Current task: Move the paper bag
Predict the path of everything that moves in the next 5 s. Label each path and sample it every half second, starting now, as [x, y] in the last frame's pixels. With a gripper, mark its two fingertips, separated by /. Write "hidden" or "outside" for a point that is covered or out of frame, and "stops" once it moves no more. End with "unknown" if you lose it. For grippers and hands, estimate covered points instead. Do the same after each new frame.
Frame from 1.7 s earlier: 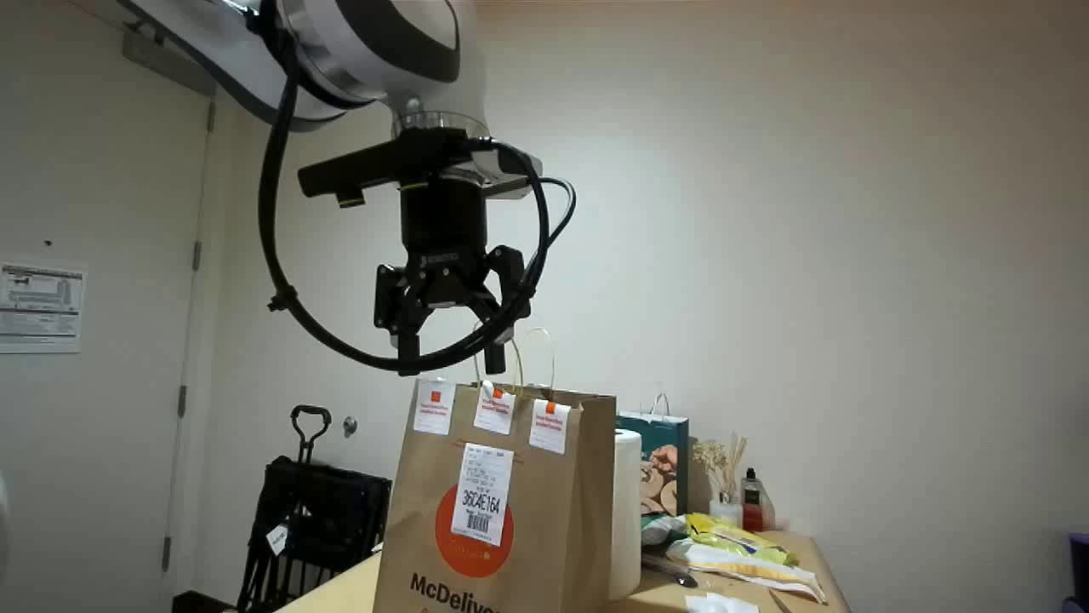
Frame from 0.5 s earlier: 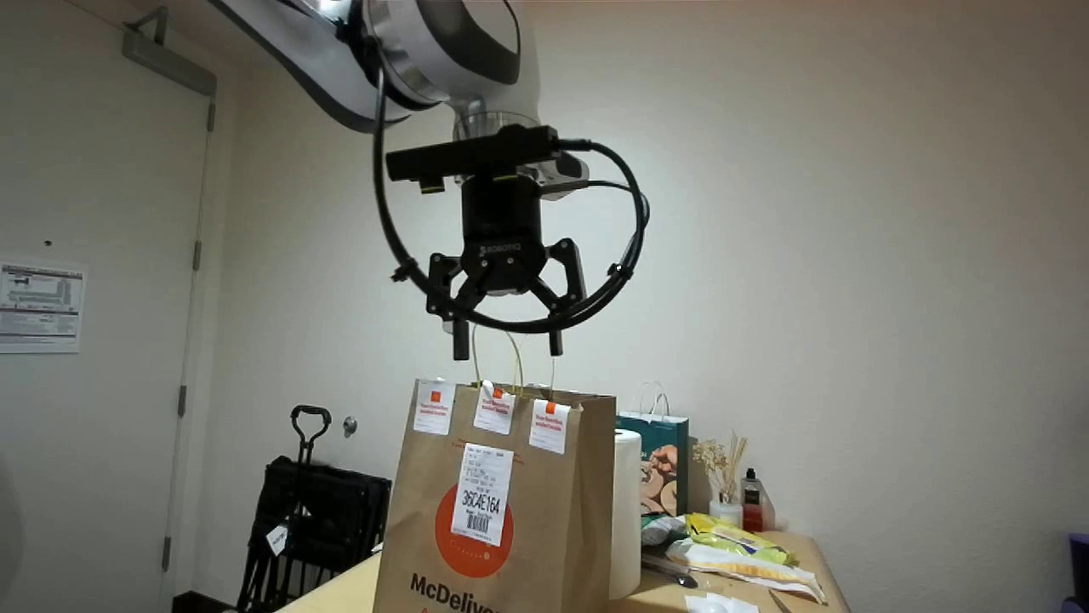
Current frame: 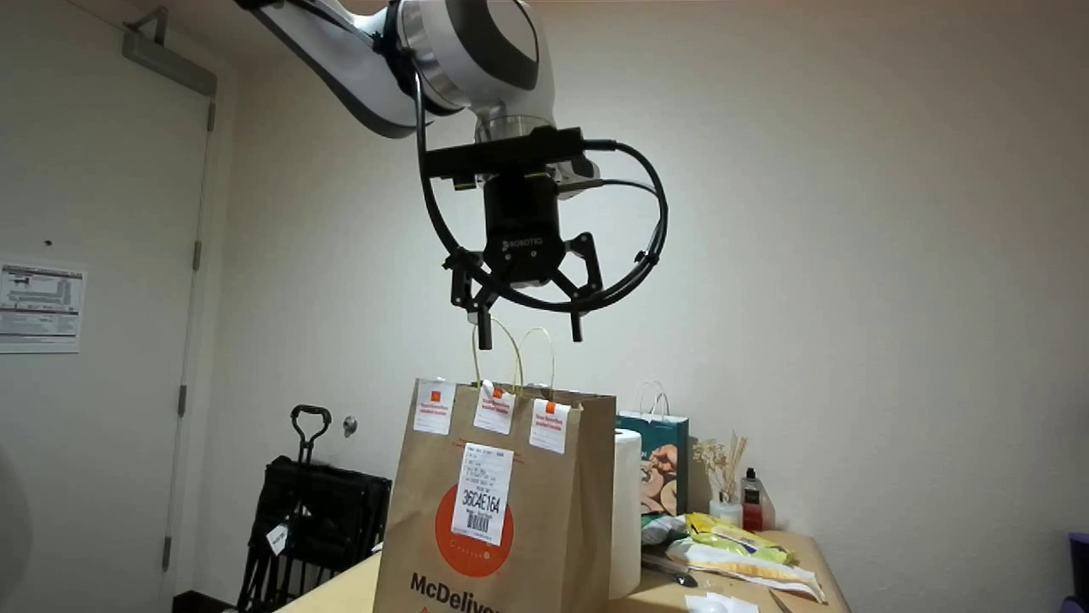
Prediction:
gripper: [576, 343]/[492, 351] [548, 335]/[479, 334] [540, 321]/[482, 322] [545, 347]/[487, 347] [559, 364]/[501, 366] [570, 386]/[513, 385] [583, 378]/[528, 377] [592, 366]/[538, 365] [590, 386]/[537, 384] [571, 420]/[526, 416] [551, 425]/[532, 422]

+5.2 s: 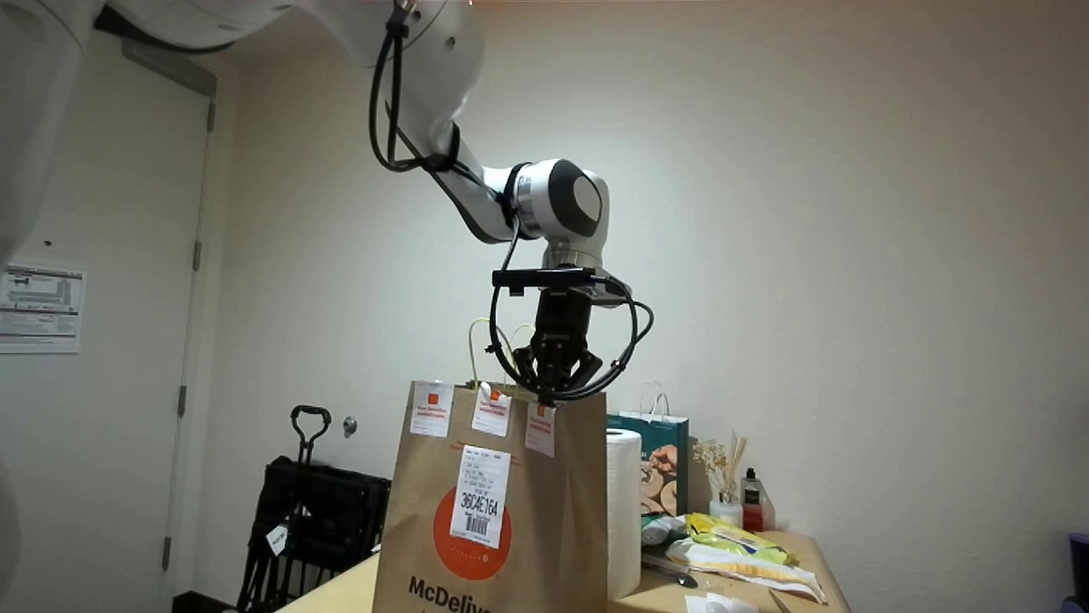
gripper: [549, 425]/[541, 423] [577, 422]/[572, 422] [578, 415]/[573, 415] [594, 385]/[592, 386] [599, 385]/[585, 388] [605, 379]/[561, 390] [602, 383]/[546, 395] [600, 409]/[548, 418] [588, 417]/[555, 423] [578, 434]/[572, 435] [620, 444]/[616, 444]

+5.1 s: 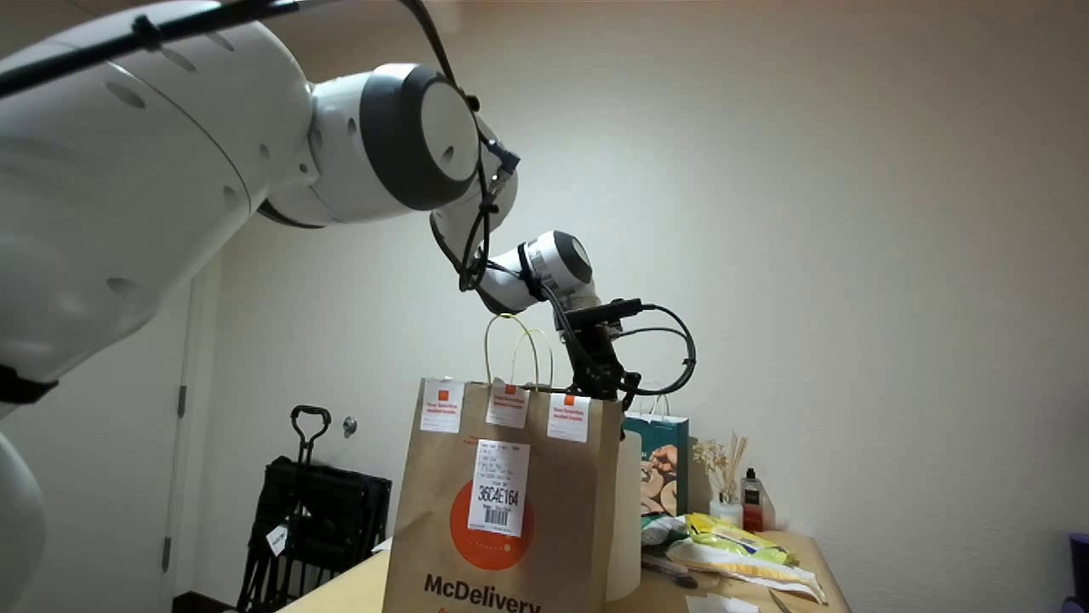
gripper: [622, 440]/[619, 441] [618, 402]/[615, 403] [622, 393]/[620, 394] [623, 390]/[623, 391] [606, 373]/[597, 382] [576, 352]/[552, 363] [553, 355]/[525, 363] [520, 328]/[489, 332] [505, 334]/[475, 336] [495, 313]/[456, 310] [495, 311]/[454, 308]

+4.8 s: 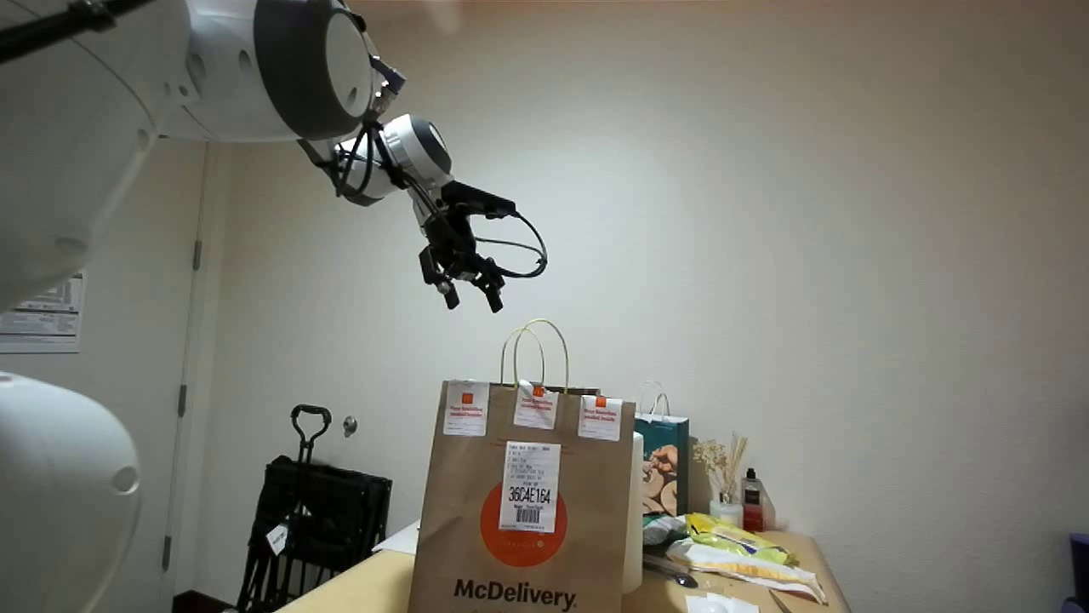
gripper: [497, 309]/[457, 306] [460, 321]/[417, 313] [447, 345]/[397, 331] [452, 362]/[402, 347] [462, 380]/[421, 364] [460, 392]/[421, 372] [449, 403]/[418, 384] [445, 412]/[437, 407] [477, 410]/[477, 409] [527, 398]/[527, 398] [539, 407]/[538, 402]

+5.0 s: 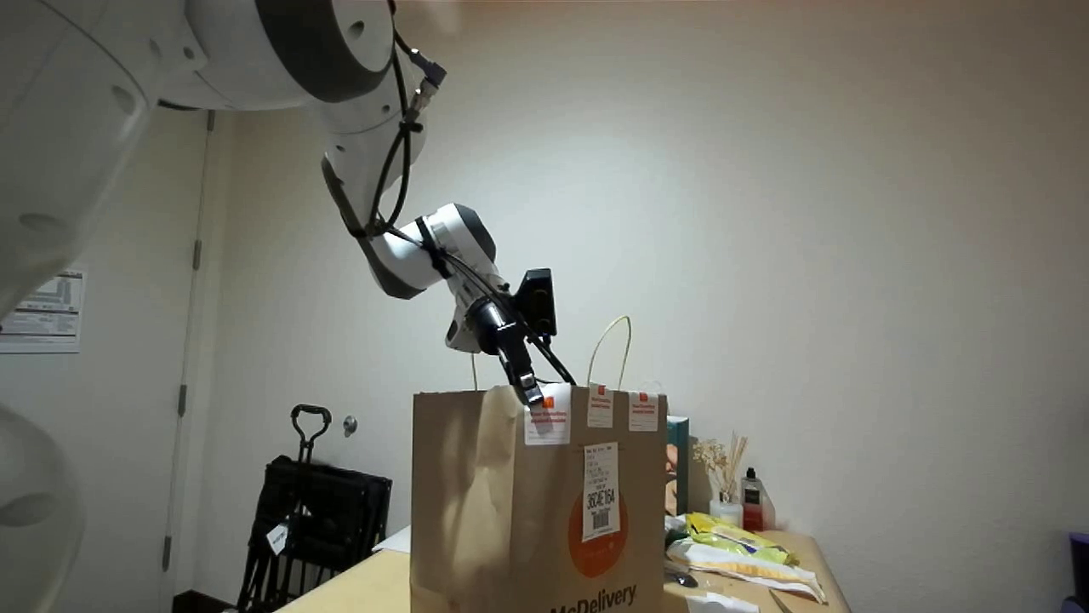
gripper: [539, 407]/[538, 402] [532, 397]/[526, 377] [520, 356]/[509, 331] [472, 322]/[436, 293] [448, 317]/[402, 292] [399, 321]/[348, 282] [389, 332]/[337, 290] [404, 282]/[346, 239] [391, 247]/[328, 204] [425, 269]/[364, 221] [469, 302]/[415, 248]

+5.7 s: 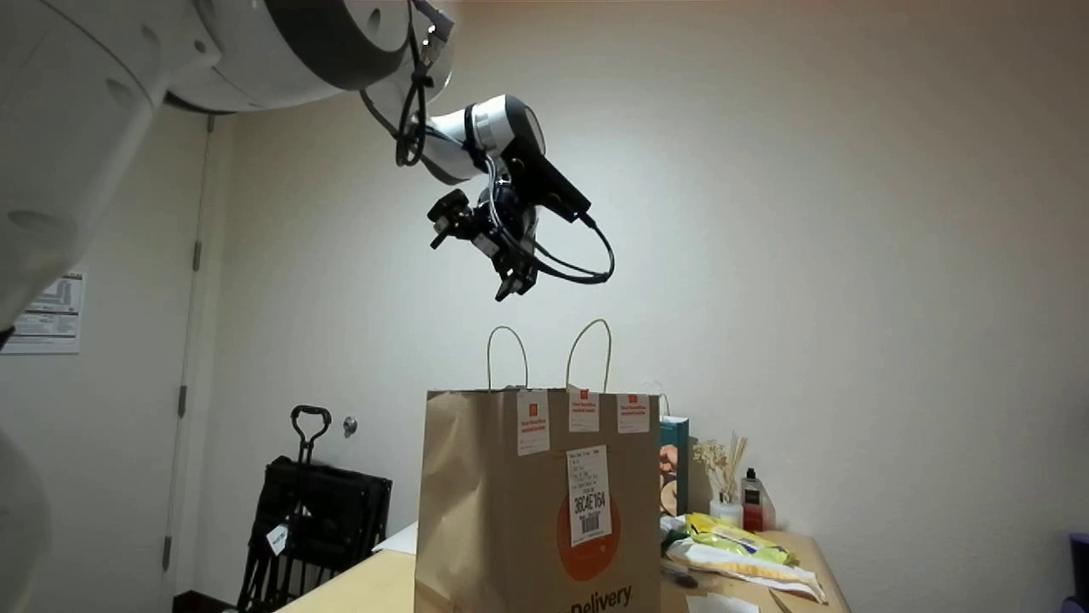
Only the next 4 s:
gripper: [501, 293]/[440, 245] [514, 291]/[452, 248] [533, 301]/[467, 276] [539, 291]/[477, 280] [539, 296]/[479, 288] [562, 320]/[503, 320] [544, 324]/[493, 327] [513, 336]/[480, 349] [518, 331]/[485, 345]

